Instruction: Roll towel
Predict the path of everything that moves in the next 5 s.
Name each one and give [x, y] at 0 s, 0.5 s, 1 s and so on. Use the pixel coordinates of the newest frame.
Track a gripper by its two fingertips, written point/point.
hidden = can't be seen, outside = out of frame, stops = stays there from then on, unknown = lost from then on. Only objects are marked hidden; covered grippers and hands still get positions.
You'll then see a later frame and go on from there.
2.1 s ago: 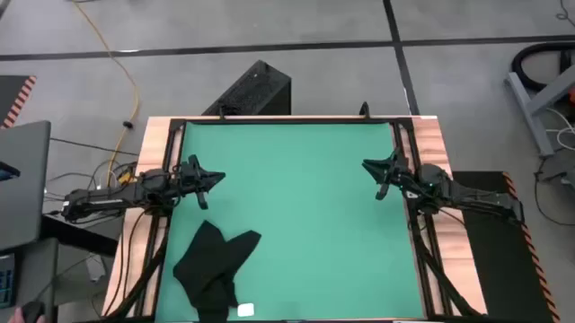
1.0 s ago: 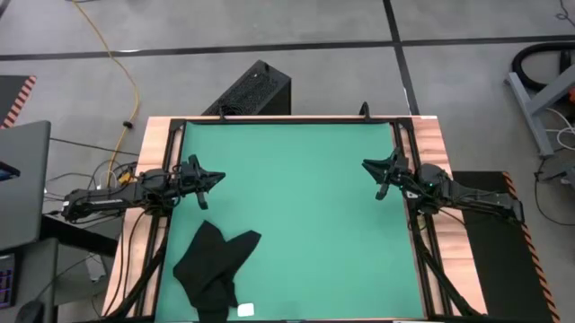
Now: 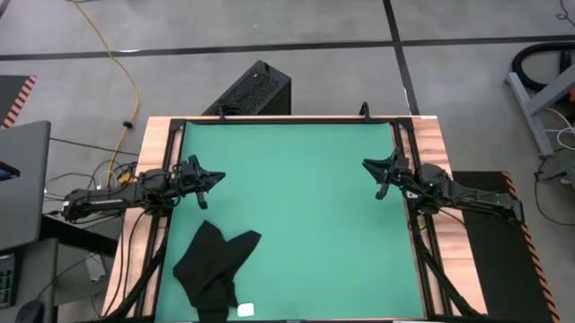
black towel: [213, 267] [213, 267] [213, 267] [214, 267] [215, 265] [216, 264] [234, 251] [266, 231] [268, 239] [271, 254] [271, 257]
robot's left gripper: [225, 174]/[225, 174] [215, 174]/[215, 174] [224, 177]/[224, 177] [229, 177]/[229, 177] [228, 179]/[228, 179] [228, 177]/[228, 177] [229, 171]/[229, 173] [244, 185]/[243, 193] [245, 184]/[245, 193] [248, 198]/[246, 207] [265, 209]/[261, 217]
robot's right gripper: [362, 163]/[363, 160] [359, 172]/[359, 168] [312, 190]/[312, 183] [259, 236]/[256, 222] [247, 240]/[246, 229] [251, 228]/[251, 227] [262, 194]/[262, 194] [291, 211]/[291, 211] [314, 252]/[313, 252] [314, 304]/[314, 304] [311, 308]/[311, 308]

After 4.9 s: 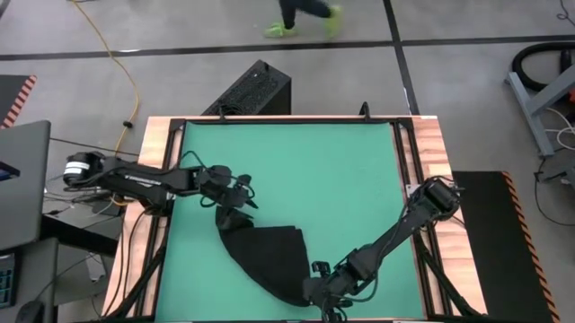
black towel: [271, 257] [270, 257] [270, 257] [270, 257] [270, 257] [270, 257] [269, 256] [266, 253] [263, 245] [254, 205] [264, 165]
robot's left gripper: [260, 208]/[257, 217] [274, 221]/[270, 228] [271, 232]/[270, 233] [274, 224]/[274, 224] [281, 226]/[279, 230] [293, 218]/[288, 227] [293, 225]/[288, 234] [290, 229]/[290, 229] [280, 215]/[280, 215] [240, 176]/[240, 176] [236, 120]/[236, 120]
robot's right gripper: [312, 307]/[312, 307] [312, 312]/[312, 312] [312, 311]/[312, 311] [311, 304]/[311, 304] [309, 304]/[309, 303] [308, 305]/[308, 305] [307, 304]/[307, 303] [306, 302]/[306, 302] [299, 269]/[299, 269] [299, 213]/[299, 213] [322, 130]/[322, 130]

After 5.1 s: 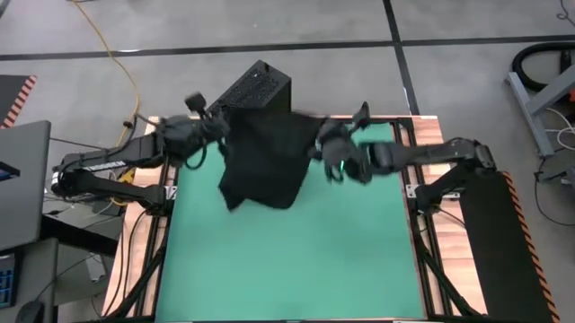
black towel: [267, 157] [272, 120] [287, 152] [305, 173] [311, 182] [314, 192] [313, 198] [308, 203] [303, 207] [297, 211] [291, 214]
robot's left gripper: [232, 103]/[232, 103] [221, 83]/[221, 83] [232, 167]/[232, 167] [248, 195]/[248, 195] [251, 189]/[251, 195] [260, 184]/[260, 190] [261, 191]/[261, 197] [255, 196]/[255, 196] [244, 206]/[244, 206] [235, 222]/[235, 222] [233, 223]/[233, 231]
robot's right gripper: [329, 112]/[329, 112] [336, 82]/[336, 82] [344, 168]/[344, 168] [337, 214]/[338, 214] [331, 246]/[331, 246] [341, 268]/[341, 268] [341, 269]/[341, 269] [340, 269]/[340, 269] [339, 272]/[339, 272] stops

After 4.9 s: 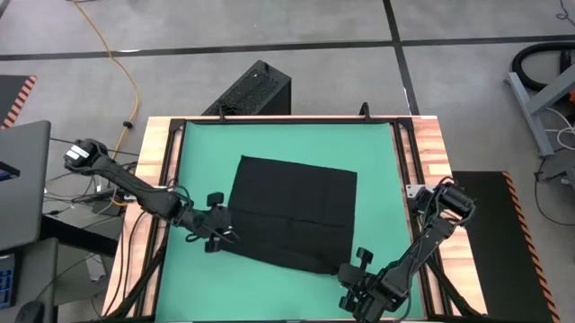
black towel: [291, 214] [291, 214] [291, 214] [291, 214] [291, 214] [291, 212] [292, 204] [292, 198] [292, 194] stops
robot's left gripper: [235, 223]/[235, 229] [227, 225]/[228, 232] [229, 228]/[229, 234] [231, 232]/[231, 236] [234, 234]/[234, 234] [233, 231]/[233, 231] [233, 207]/[233, 207] [234, 183]/[234, 183] [231, 165]/[231, 165] [240, 158]/[240, 158] [242, 152]/[242, 152]
robot's right gripper: [337, 274]/[337, 274] [338, 274]/[338, 274] [337, 274]/[338, 274] [337, 274]/[337, 274] [337, 274]/[337, 274] [333, 264]/[333, 264] [341, 231]/[341, 230] [340, 211]/[340, 211] [337, 189]/[337, 189] [338, 178]/[338, 178] [345, 171]/[345, 171]

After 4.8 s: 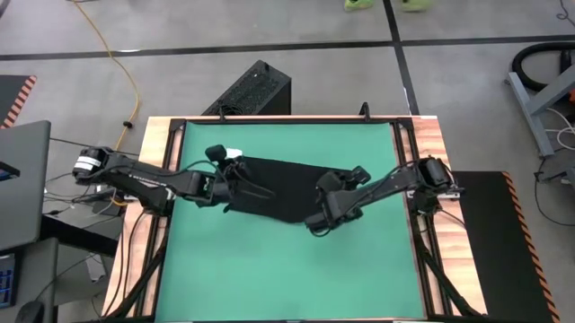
black towel: [292, 190] [292, 190] [293, 190] [293, 190] [294, 190] [294, 190] [294, 190] [295, 191] [293, 201] [291, 221] [292, 228]
robot's left gripper: [242, 154]/[242, 154] [248, 155]/[248, 155] [248, 157]/[248, 157] [241, 150]/[241, 150] [244, 153]/[244, 153] [241, 158]/[242, 166] [249, 182]/[248, 192] [249, 183]/[248, 193] [252, 203]/[251, 213] [261, 228]/[260, 240] [271, 235]/[270, 246]
robot's right gripper: [341, 173]/[341, 173] [348, 172]/[349, 171] [347, 177]/[352, 174] [341, 179]/[348, 173] [345, 222]/[350, 214] [347, 230]/[351, 218] [346, 231]/[346, 219] [348, 222]/[349, 217] [336, 242]/[336, 241] [307, 270]/[306, 264] [296, 226]/[296, 217]

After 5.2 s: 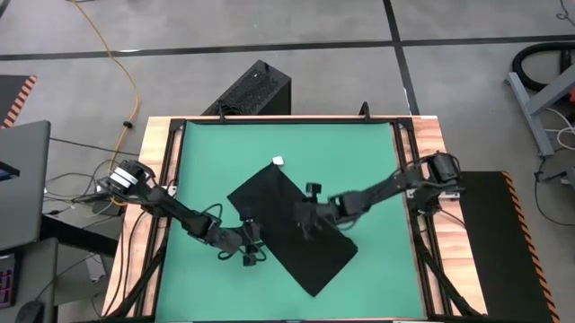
black towel: [292, 228] [292, 228] [291, 227] [292, 226] [292, 226] [291, 226] [291, 226] [290, 224] [284, 219] [279, 219] [274, 220]
robot's left gripper: [271, 231]/[272, 241] [268, 230]/[269, 240] [266, 229]/[267, 239] [265, 228]/[266, 238] [260, 217]/[260, 228] [264, 233]/[263, 242] [262, 238]/[261, 247] [260, 239]/[259, 248] [261, 243]/[260, 252] [249, 247]/[248, 257] [245, 260]/[243, 269]
robot's right gripper: [294, 213]/[295, 206] [294, 203]/[295, 196] [294, 202]/[295, 197] [309, 191]/[310, 187] [317, 248]/[317, 244] [309, 290]/[308, 285] [307, 303]/[305, 290] [300, 285]/[300, 284] [276, 264]/[276, 264] [252, 257]/[252, 255] [260, 277]/[256, 264]

